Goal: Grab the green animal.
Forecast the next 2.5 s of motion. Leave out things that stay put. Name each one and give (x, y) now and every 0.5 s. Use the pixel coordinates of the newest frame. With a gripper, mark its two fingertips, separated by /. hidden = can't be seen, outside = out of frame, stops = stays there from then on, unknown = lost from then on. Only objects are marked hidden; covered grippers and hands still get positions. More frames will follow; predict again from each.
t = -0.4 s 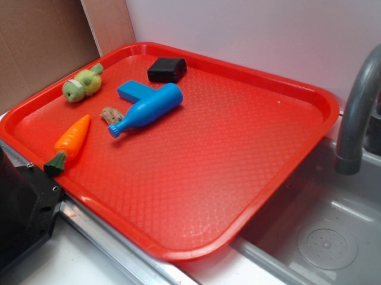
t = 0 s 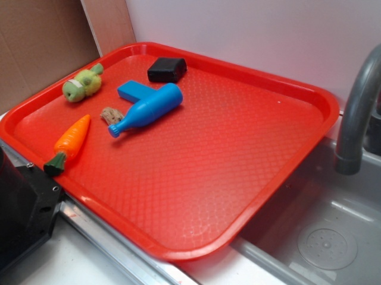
green plush animal: (83, 84) (83, 84) (83, 84) (86, 84) (92, 94) (73, 110)
brown wood piece: (115, 118) (115, 118) (115, 118) (115, 118) (117, 125) (118, 140)
orange toy carrot: (70, 144) (70, 144) (70, 144) (70, 144) (70, 144) (66, 154)
robot's right gripper: outside (21, 45)/(46, 57) (41, 63)/(59, 77) (81, 73)/(96, 90) (105, 88)/(120, 107) (96, 97)/(106, 109)

